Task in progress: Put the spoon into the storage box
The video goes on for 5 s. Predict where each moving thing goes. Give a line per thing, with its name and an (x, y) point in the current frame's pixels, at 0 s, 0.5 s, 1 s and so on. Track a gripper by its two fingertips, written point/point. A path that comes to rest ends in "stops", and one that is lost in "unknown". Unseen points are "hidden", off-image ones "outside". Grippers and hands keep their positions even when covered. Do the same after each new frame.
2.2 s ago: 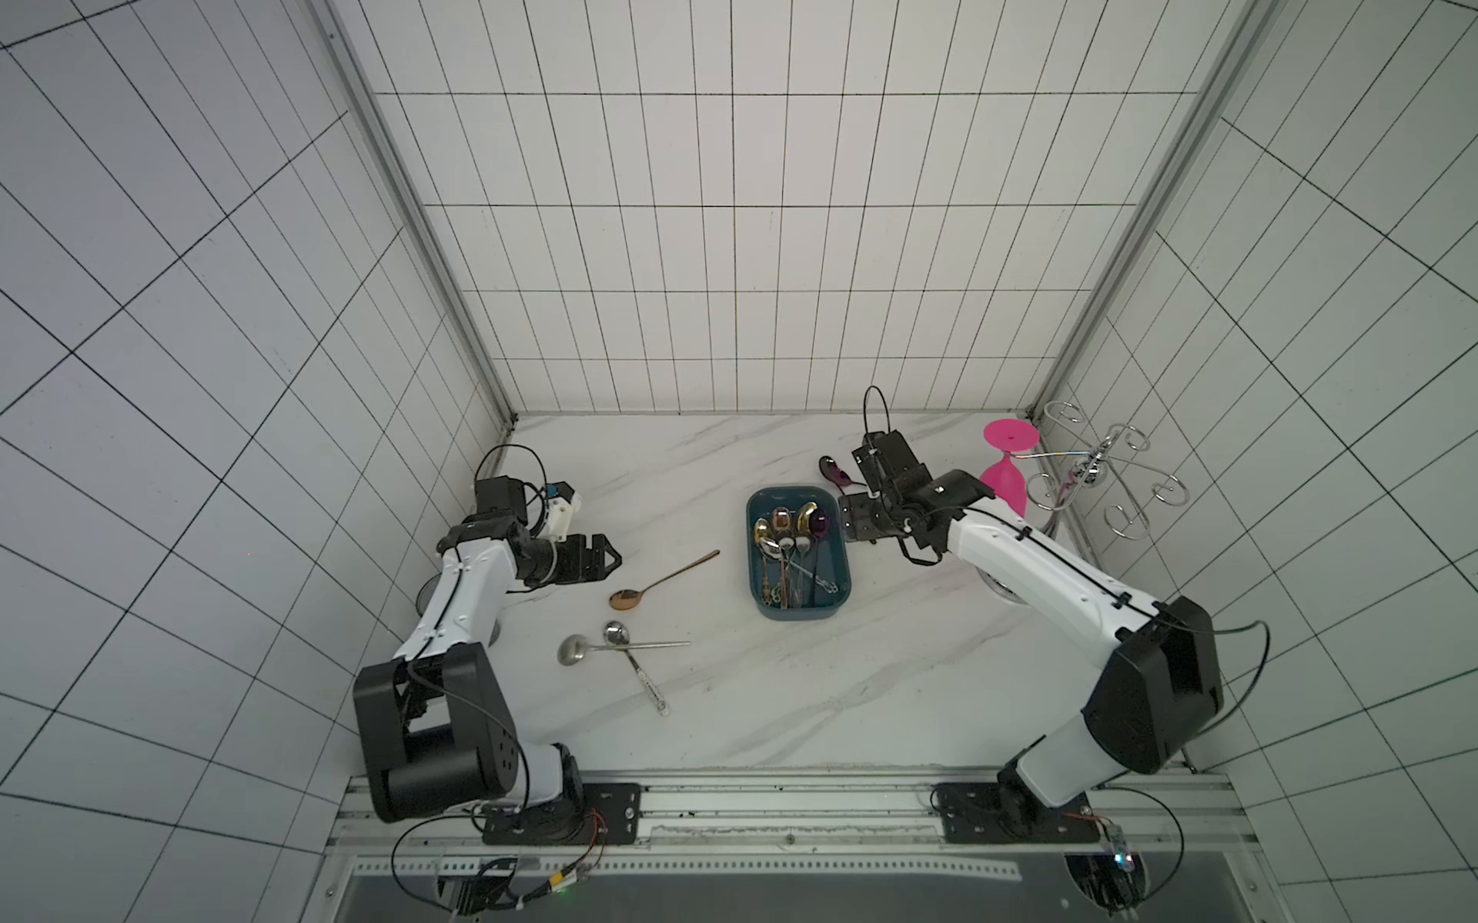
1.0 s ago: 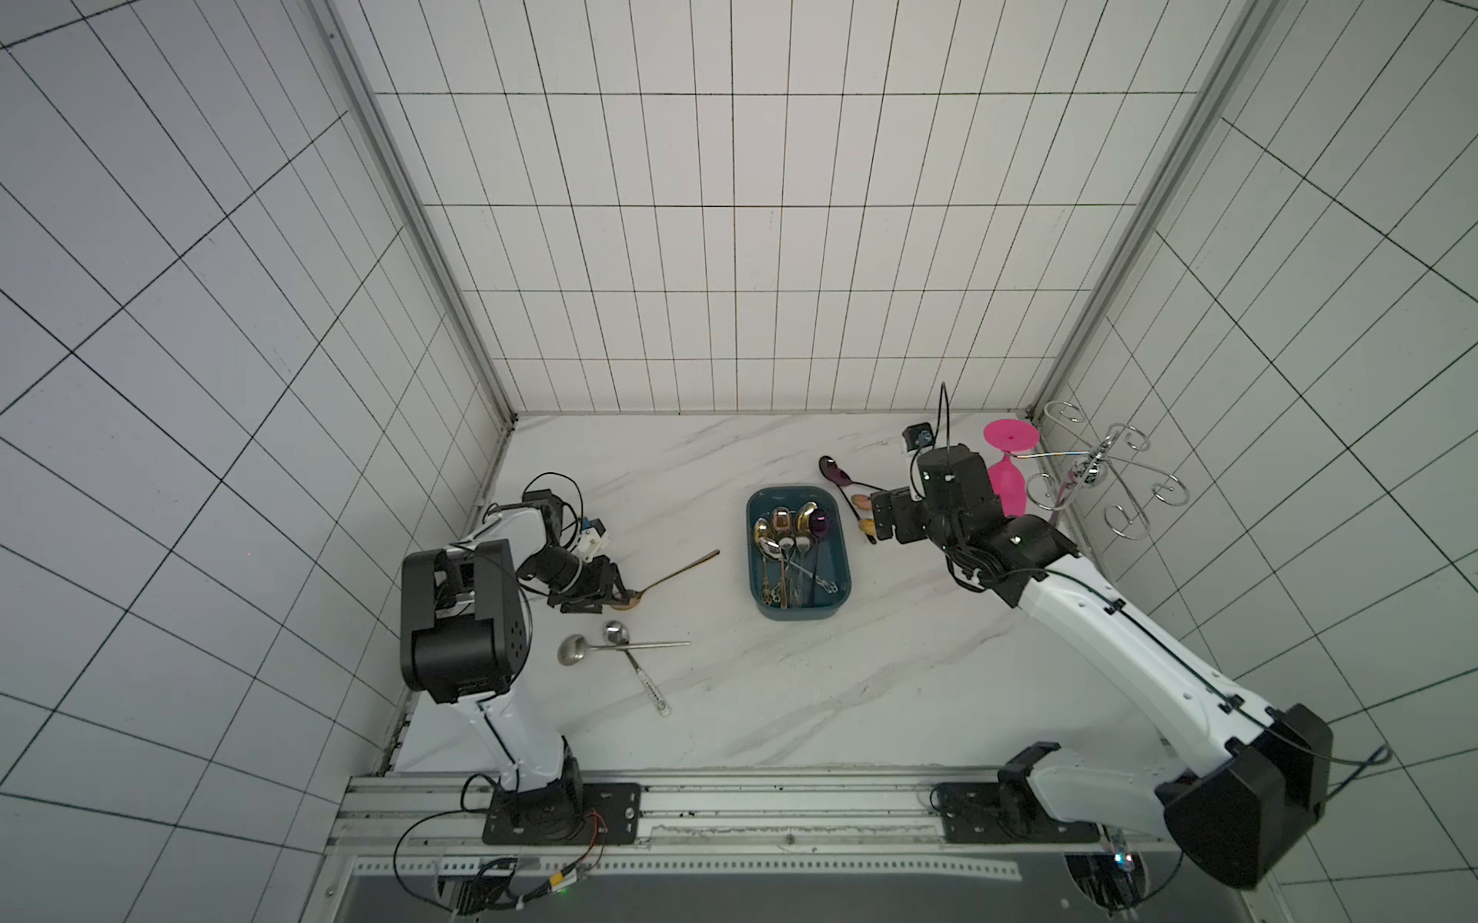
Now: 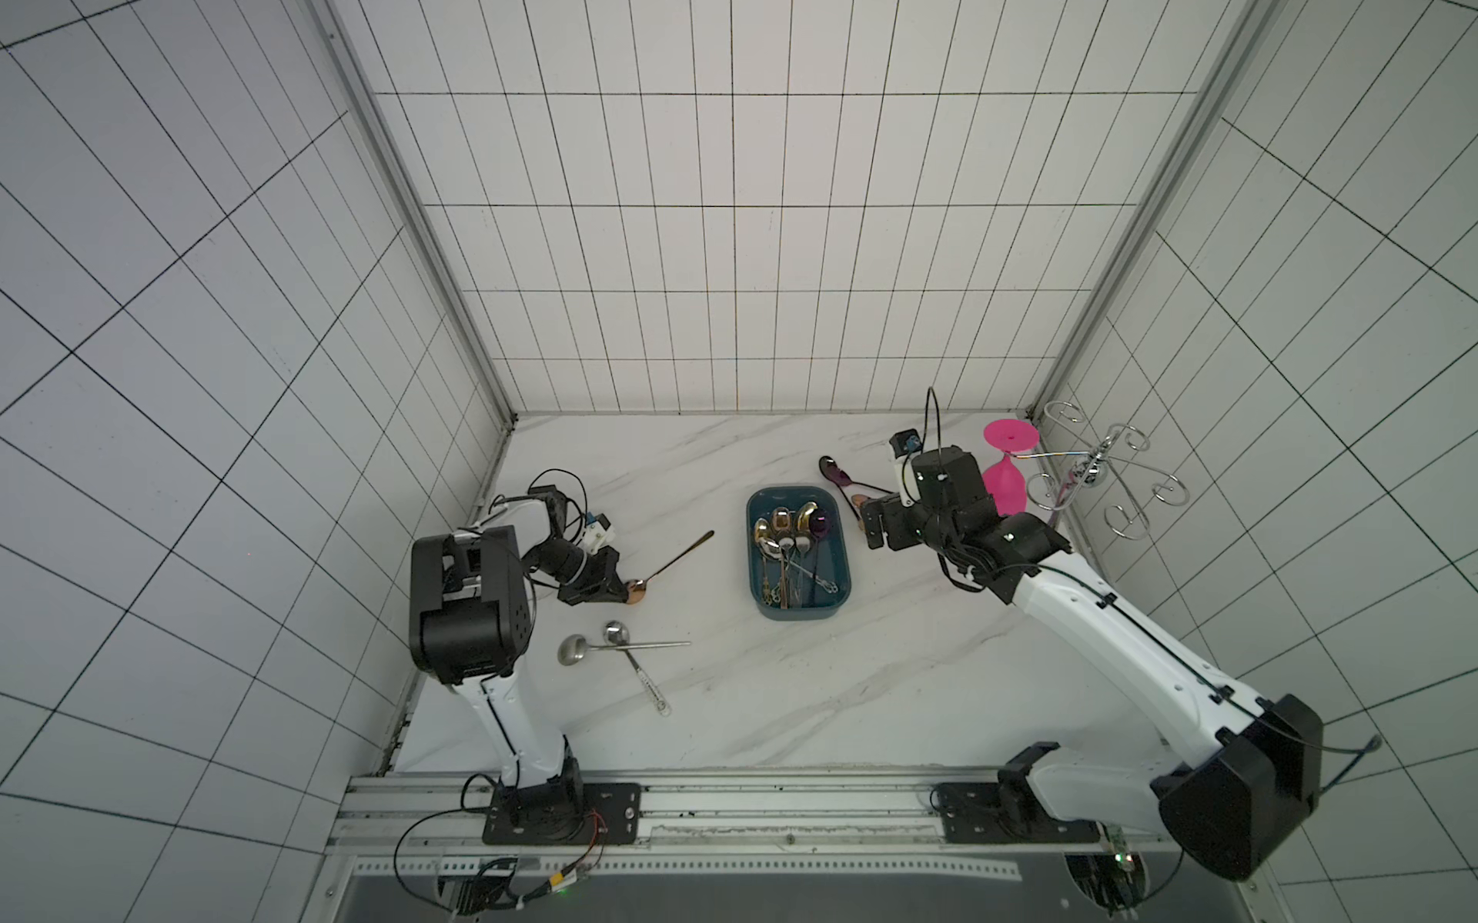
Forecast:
copper spoon: (663, 570) (689, 517) (728, 514) (757, 520) (773, 523) (781, 518) (784, 508) (785, 511) (785, 537) (778, 554) (778, 556)
robot's left gripper: (626, 598)/(627, 597) (647, 536)/(647, 536) (684, 509)/(684, 509) (708, 502)/(708, 503) (727, 513)/(728, 514) (729, 507)/(729, 508) (713, 467)/(728, 504) (618, 448)/(668, 472) (608, 468)/(657, 475) stops
robot's right gripper: (863, 509)/(923, 494) (820, 533)/(868, 491) (786, 551)/(811, 501) (772, 551)/(796, 520) (761, 553)/(779, 535) (764, 542)/(765, 541) (783, 520)/(784, 520) (781, 514)/(783, 514) (775, 534)/(778, 535) (786, 534)/(800, 537) (829, 517)/(856, 512)

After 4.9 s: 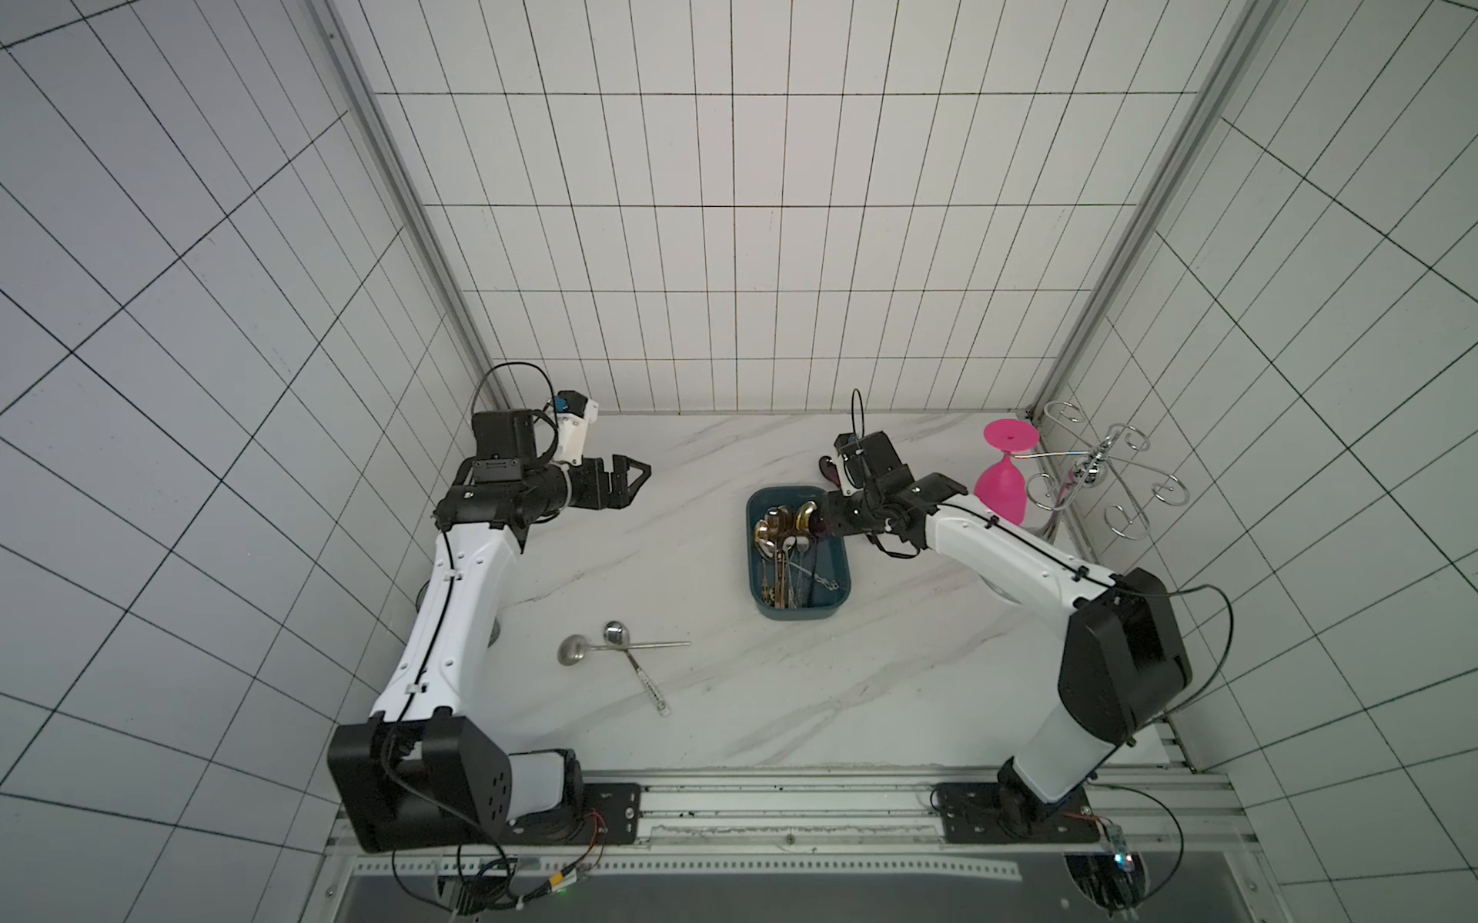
gold spoon: hidden hidden (912, 512) (912, 512) (912, 512) (911, 512) (906, 509) (901, 498) hidden (841, 432) (831, 430)
robot's left gripper: (600, 467)/(648, 470) (596, 468)/(644, 470) (594, 469)/(641, 470) (593, 469)/(641, 470) (593, 468)/(641, 469) (594, 468)/(641, 469) (594, 468)/(641, 469) (595, 469)/(642, 470) (648, 459)/(688, 482) (748, 421)/(775, 467) (804, 426)/(819, 465)
robot's right gripper: (823, 514)/(848, 511) (850, 528)/(879, 517) (856, 531)/(884, 520) (855, 527)/(881, 516) (860, 532)/(883, 522) (871, 529)/(881, 524) (878, 520)/(880, 519) (871, 495)/(873, 494) (864, 431)/(866, 431) (864, 403)/(865, 405) (852, 402)/(852, 404)

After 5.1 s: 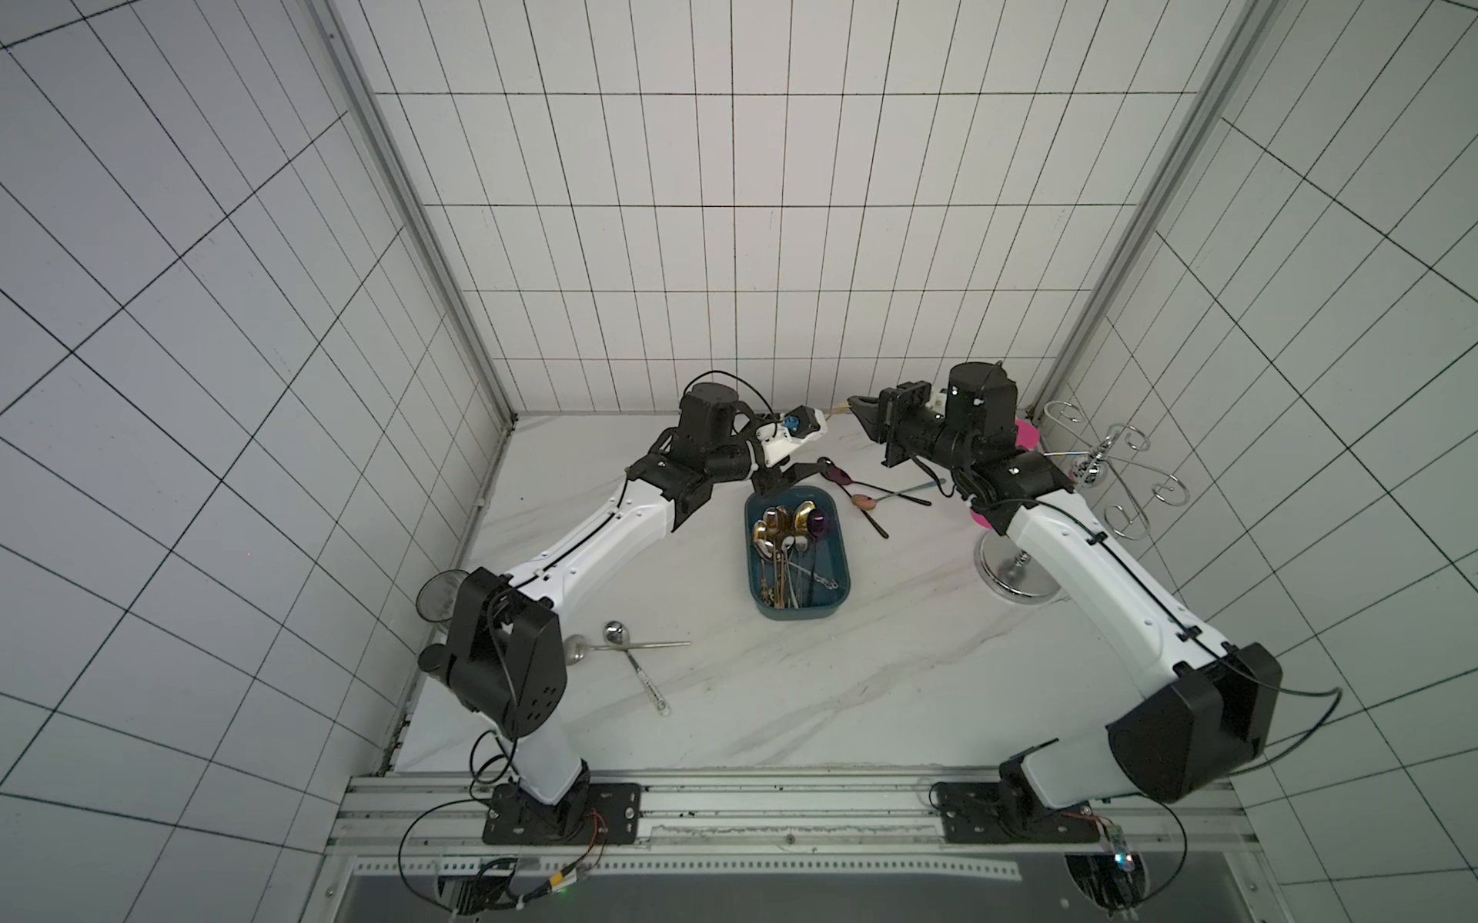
gold spoon: (829, 429) (825, 425) (820, 421) (812, 421) (802, 471) (792, 524) (792, 556) stops
robot's left gripper: (810, 433)/(822, 465) (807, 410)/(821, 439) (820, 422)/(821, 423) (819, 431)/(820, 432) (804, 505)/(805, 505) (802, 526)/(803, 525) (792, 548)/(804, 542) (781, 521)/(803, 510) (709, 467)/(742, 458) (616, 455)/(658, 441) (593, 460)/(635, 443)
robot's right gripper: (849, 400)/(849, 402) (844, 398)/(843, 400) (842, 399)/(841, 402) (877, 387)/(879, 412) (912, 419)/(949, 443) (922, 457)/(981, 467) (930, 482)/(991, 491) (909, 489)/(970, 489) (873, 492)/(932, 476) (854, 497)/(901, 482) (851, 510)/(891, 496)

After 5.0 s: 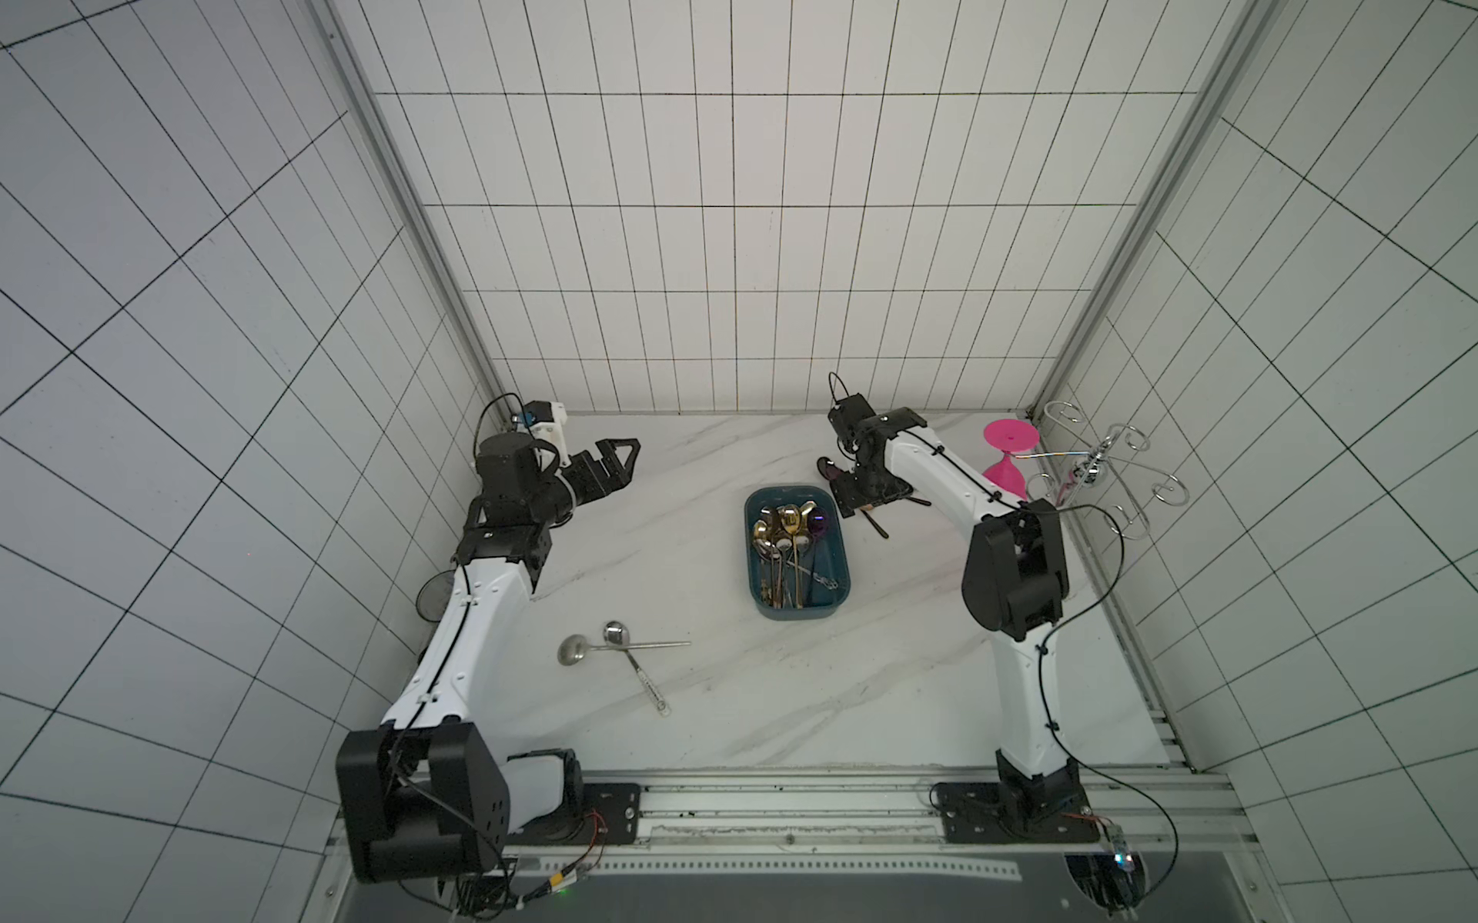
iridescent spoon with blue handle: (894, 494) (894, 494) (894, 494) (886, 491) (879, 488) (862, 474) (843, 458) (824, 442) (817, 432) (814, 425) (811, 418)
robot's left gripper: (594, 460)/(636, 443) (589, 460)/(630, 442) (589, 460)/(630, 443) (589, 463)/(630, 445) (590, 462)/(631, 445) (634, 452)/(677, 459) (724, 425)/(757, 464) (782, 421)/(811, 470) (808, 413)/(834, 446) (813, 420)/(821, 429) (816, 429)/(817, 429)
robot's right gripper: (851, 509)/(891, 496) (849, 501)/(881, 492) (854, 507)/(872, 499) (865, 499)/(866, 498) (864, 490)/(865, 489) (866, 450)/(867, 450) (855, 411)/(856, 412) (834, 403)/(835, 404) (832, 391)/(832, 392) stops

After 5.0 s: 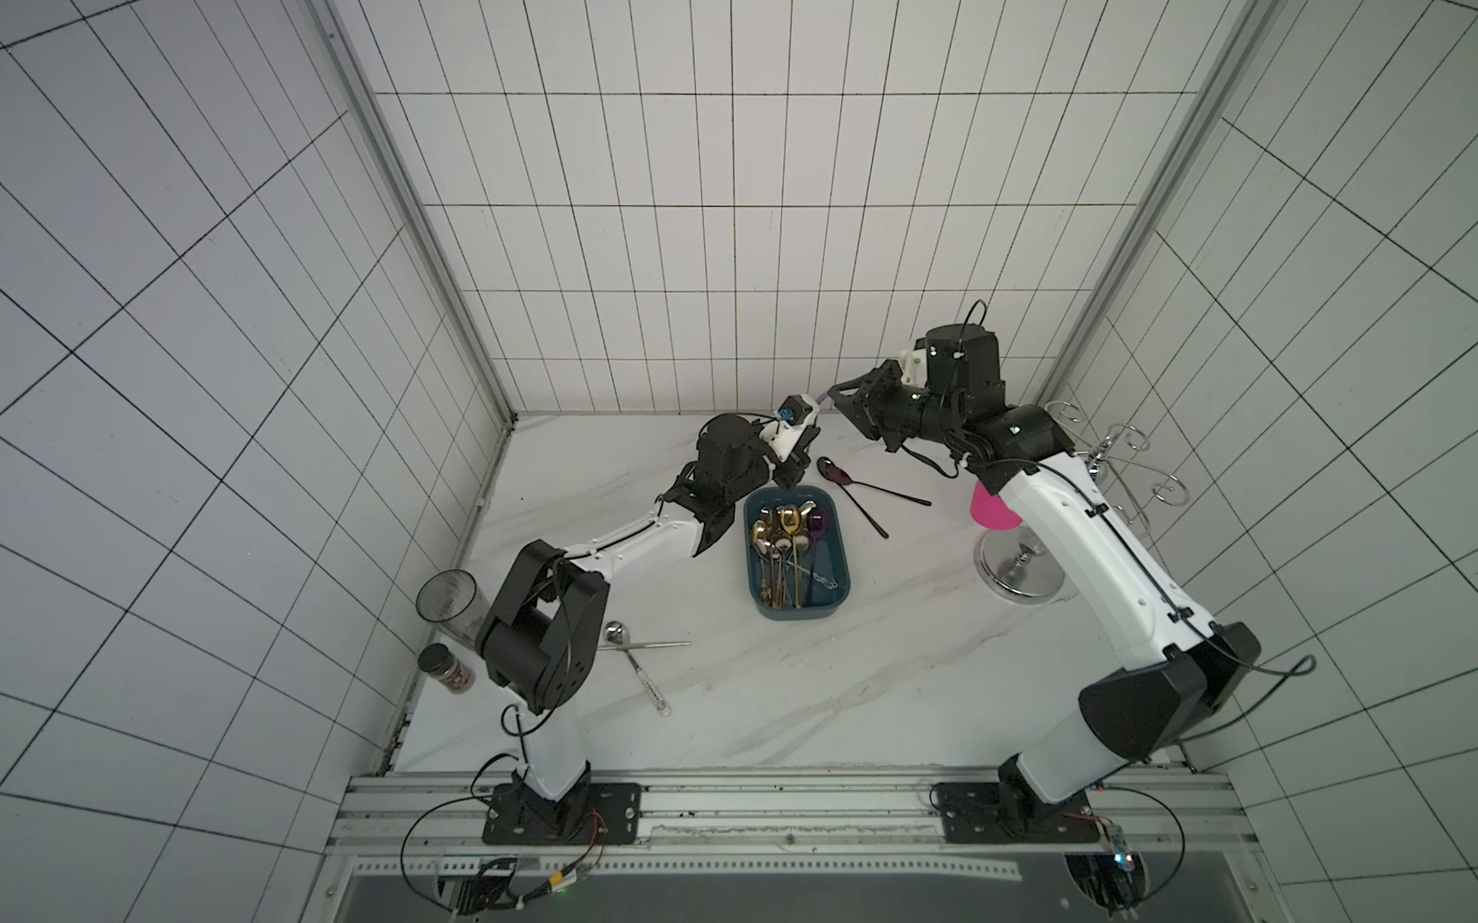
iridescent spoon with blue handle: (811, 418) (802, 450) (792, 489) (778, 527) (767, 551) stops
robot's left gripper: (816, 429)/(817, 429) (809, 456)/(809, 456) (796, 520)/(796, 520) (795, 545)/(796, 544) (784, 549)/(803, 544) (740, 497)/(771, 495) (641, 468)/(681, 460) (612, 468)/(652, 456) (596, 467)/(637, 453) stops
robot's right gripper: (832, 389)/(838, 400) (888, 386)/(910, 406) (890, 431)/(937, 441) (897, 454)/(950, 455) (888, 475)/(938, 468) (873, 483)/(912, 469) (863, 481)/(897, 467) (875, 481)/(908, 470) (865, 495)/(895, 486) (866, 491)/(889, 484) (877, 491)/(880, 490)

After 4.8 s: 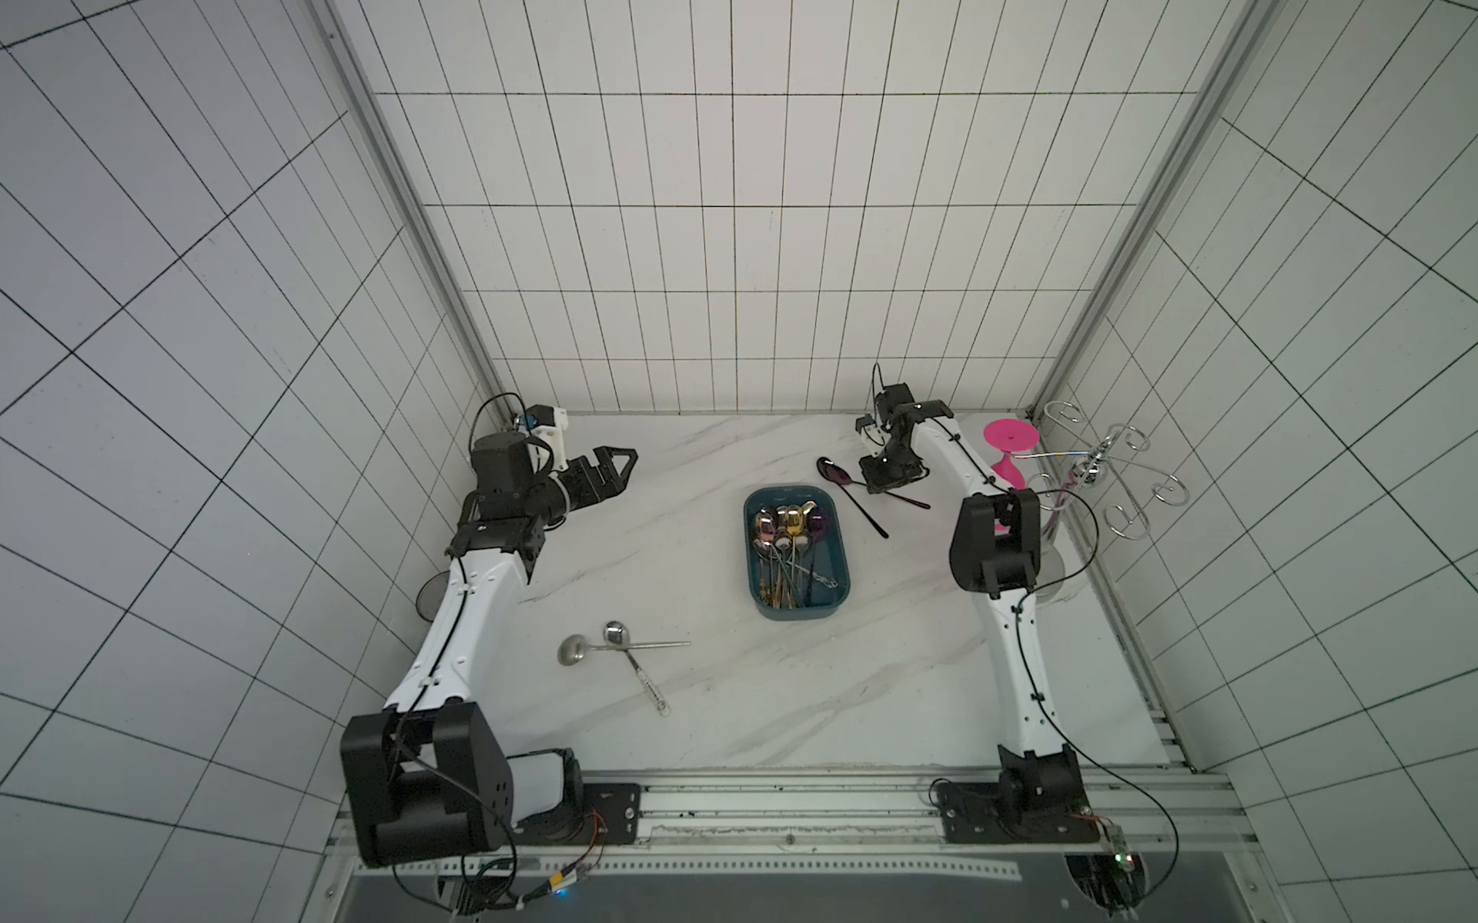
dark purple spoon: (875, 489) (875, 489) (894, 510) (870, 512) (838, 512) (817, 518) (811, 547) stops
robot's left gripper: (593, 468)/(633, 454) (592, 469)/(633, 454) (590, 467)/(631, 452) (587, 466)/(628, 452) (586, 467)/(627, 452) (585, 466)/(626, 452) (583, 457)/(628, 458) (593, 490)/(633, 516) (602, 575)/(626, 612) (596, 624)/(609, 666) (594, 638)/(598, 670)
robot's right gripper: (872, 491)/(883, 488) (880, 494)/(882, 494) (893, 513)/(894, 512) (881, 507)/(882, 507) (827, 509)/(828, 509) (811, 522)/(812, 523) (804, 527)/(819, 529) (821, 508)/(848, 510) (848, 488)/(893, 485) (894, 465)/(951, 462) (909, 464)/(973, 460)

